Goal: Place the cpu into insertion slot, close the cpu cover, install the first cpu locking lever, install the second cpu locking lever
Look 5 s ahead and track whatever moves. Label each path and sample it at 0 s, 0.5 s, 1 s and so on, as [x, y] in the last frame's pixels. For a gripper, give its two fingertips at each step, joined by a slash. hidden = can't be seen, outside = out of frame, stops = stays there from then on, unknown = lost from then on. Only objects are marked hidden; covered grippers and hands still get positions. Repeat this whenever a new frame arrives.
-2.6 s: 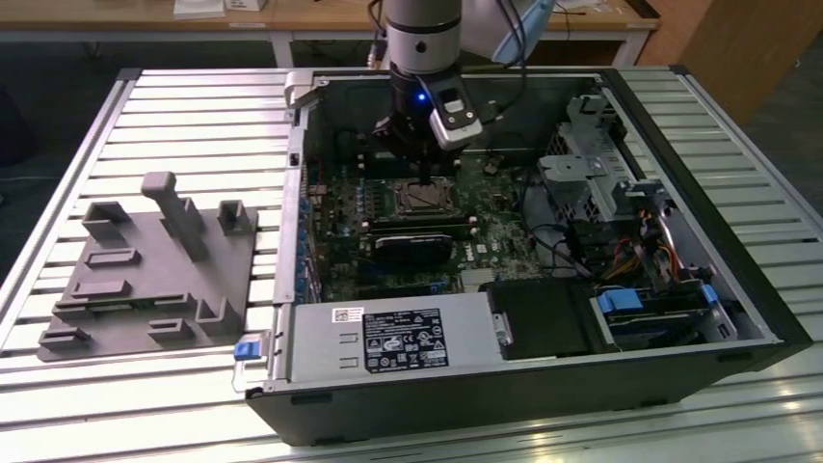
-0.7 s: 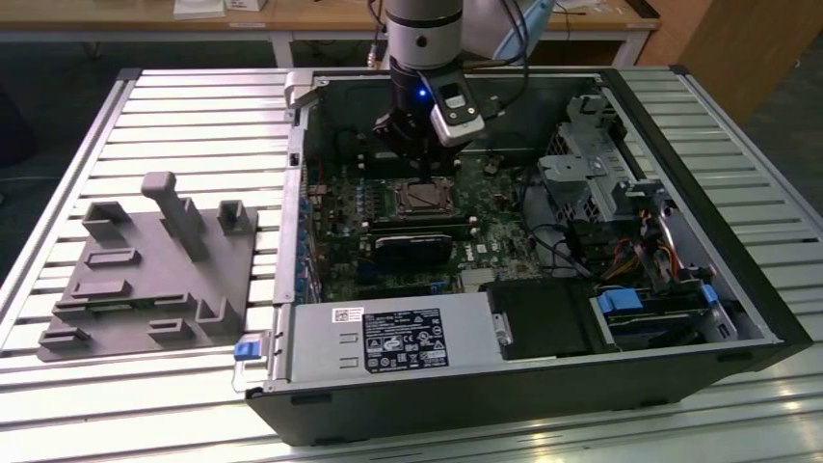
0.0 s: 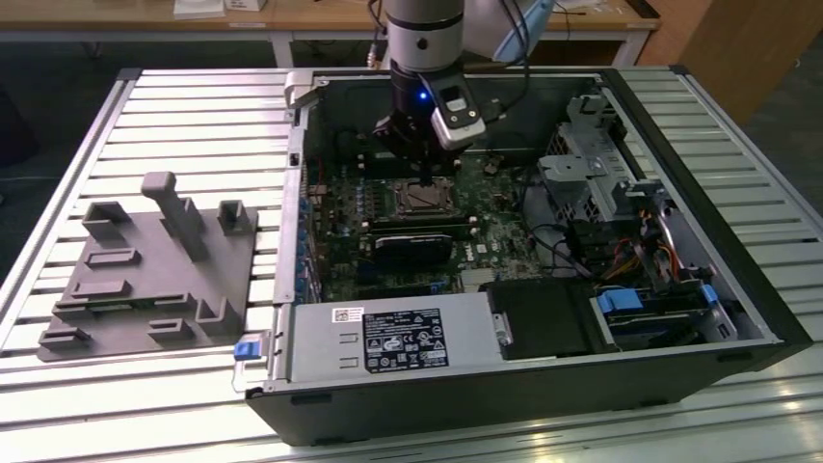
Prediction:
gripper: [428, 189]/[427, 189] [428, 191]/[427, 191] [429, 194]/[428, 194] [429, 198]/[429, 198] [430, 203]/[430, 203] [430, 206]/[430, 206] [427, 209]/[427, 209] [424, 211]/[424, 211] [421, 214]/[421, 214] stops

